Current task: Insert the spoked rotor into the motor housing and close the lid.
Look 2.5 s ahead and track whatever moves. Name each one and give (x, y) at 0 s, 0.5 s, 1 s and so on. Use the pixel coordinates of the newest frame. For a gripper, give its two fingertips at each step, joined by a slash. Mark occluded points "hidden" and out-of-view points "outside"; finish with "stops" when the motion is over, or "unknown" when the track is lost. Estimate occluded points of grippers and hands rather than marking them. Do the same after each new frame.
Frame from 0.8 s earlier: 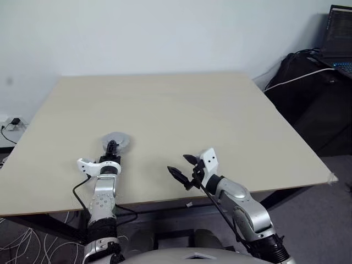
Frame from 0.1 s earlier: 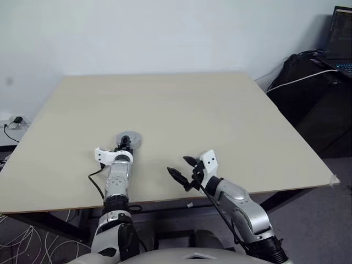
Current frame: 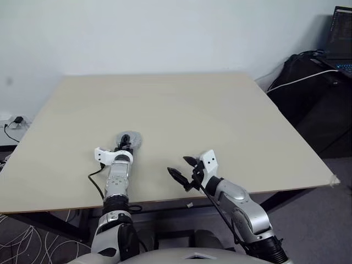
left gripper: (125, 145)/(126, 135) (122, 157)/(128, 146) (118, 169)/(130, 157) (118, 163)/(136, 156) (119, 162)/(140, 161) (122, 162)/(144, 164)
right gripper: (167, 167)/(183, 157) (167, 167)/(183, 157) (168, 168)/(183, 157) (179, 165)/(197, 157) (191, 165)/(211, 159) (202, 164)/(223, 161)

